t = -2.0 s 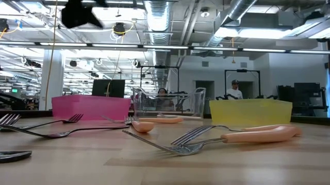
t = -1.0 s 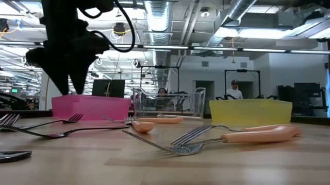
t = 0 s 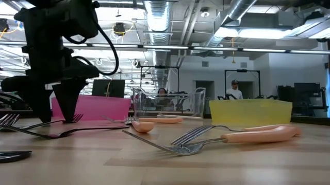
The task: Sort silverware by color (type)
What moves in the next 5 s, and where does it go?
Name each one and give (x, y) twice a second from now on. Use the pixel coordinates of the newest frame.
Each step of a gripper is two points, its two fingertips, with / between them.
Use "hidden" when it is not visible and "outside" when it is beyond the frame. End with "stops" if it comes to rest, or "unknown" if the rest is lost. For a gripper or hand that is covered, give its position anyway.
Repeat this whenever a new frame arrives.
black metal fork: (47, 123) (46, 123) (70, 111) (89, 101) hidden hidden hidden hidden (142, 6) (145, 8) (147, 10)
robot's left gripper: (49, 125)/(70, 123) (50, 126)/(57, 126) (53, 125)/(53, 125) (104, 93)/(104, 93) (147, 24)/(147, 24) outside outside outside outside outside outside
robot's right gripper: outside/(294, 6) outside/(294, 6) outside/(294, 6) outside/(294, 6) outside/(294, 6) outside outside outside outside outside outside

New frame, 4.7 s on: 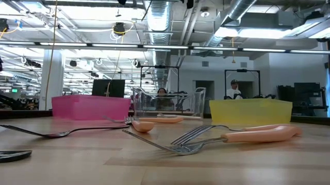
black metal fork: (147, 9) (147, 10) (151, 12) (159, 16) (140, 29) (115, 45) (103, 78) (107, 92) stops
robot's left gripper: outside outside outside (127, 1)/outside outside (78, 1)/outside (71, 2)/outside (69, 3)/outside stops
robot's right gripper: outside outside outside (163, 1)/(163, 1) (142, 17)/(142, 17) (119, 27)/(119, 27) (108, 62)/(108, 62) (109, 79)/(110, 79) (109, 77)/(110, 78) (106, 75)/(110, 79) (102, 69)/(109, 75)

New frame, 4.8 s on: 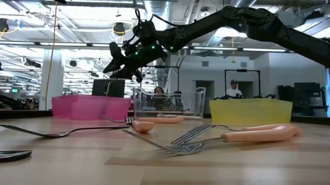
black metal fork: (106, 94) (106, 93) (107, 92) (103, 105) (101, 114) stops
robot's left gripper: (67, 3)/(73, 1) (67, 4)/(73, 1) (67, 4)/(73, 1) (65, 6)/(71, 4) (65, 6)/(71, 3) (66, 7)/(71, 3) (67, 7)/(72, 3) (67, 7)/(72, 2) (69, 6)/(73, 1) (79, 1)/outside (106, 2)/outside
robot's right gripper: (104, 71)/(110, 76) (101, 67)/(109, 73) (101, 64)/(110, 67) (101, 59)/(111, 60) (101, 57)/(111, 58) (121, 20)/(131, 25) outside/(147, 1) outside outside outside outside

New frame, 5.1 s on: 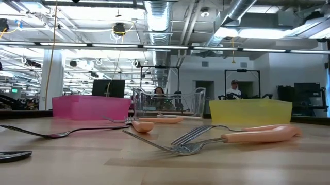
robot's right gripper: outside outside/(272, 2) outside outside outside outside outside outside outside outside outside

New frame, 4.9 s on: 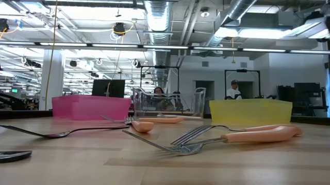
gold fork with white handle: hidden (271, 79) (220, 64) (180, 44) (170, 46) (165, 63) (168, 82) (170, 92) (171, 97) (171, 103) (168, 112)
robot's right gripper: outside (294, 86)/(295, 85) (193, 59)/(194, 61) (165, 30)/(167, 32) (157, 37)/(158, 39) (153, 57)/(154, 58) (159, 79)/(160, 80) (161, 90)/(162, 91) (163, 91)/(164, 92) (163, 99)/(165, 99) (162, 99)/(166, 100)

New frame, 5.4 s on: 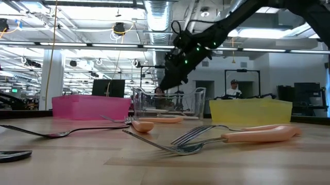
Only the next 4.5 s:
robot's right gripper: (159, 88)/(163, 89) (161, 40)/(164, 44) (157, 17)/(160, 21) outside outside outside outside outside stops

